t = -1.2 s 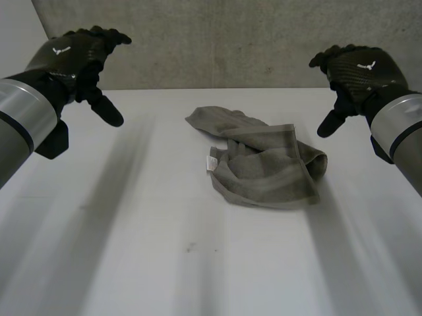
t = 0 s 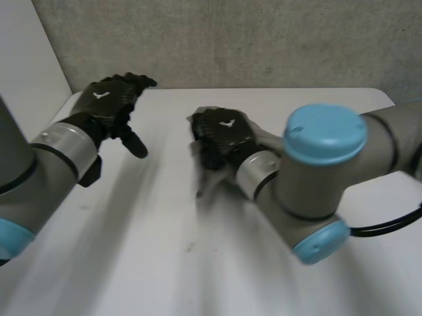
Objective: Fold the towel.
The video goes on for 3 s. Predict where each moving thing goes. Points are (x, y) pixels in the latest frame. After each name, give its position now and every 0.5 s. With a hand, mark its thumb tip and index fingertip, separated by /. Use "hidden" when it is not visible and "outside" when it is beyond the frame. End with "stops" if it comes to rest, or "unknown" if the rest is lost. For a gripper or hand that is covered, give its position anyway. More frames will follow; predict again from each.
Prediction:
gray towel: (245, 157) (231, 170) (220, 172) (218, 175) (215, 177) (206, 172) (214, 167)
left robot hand: (143, 154)/(154, 84) (111, 171)/(117, 97) (189, 209)/(200, 140) (170, 209)/(178, 161) (150, 208)/(156, 183) (133, 190)/(138, 173) (108, 150)/(115, 136)
right robot hand: (204, 158)/(196, 140) (179, 194)/(166, 134) (270, 209)/(258, 156) (263, 192)/(254, 158) (257, 175)/(250, 160) (268, 140)/(261, 129) (327, 124)/(317, 112)

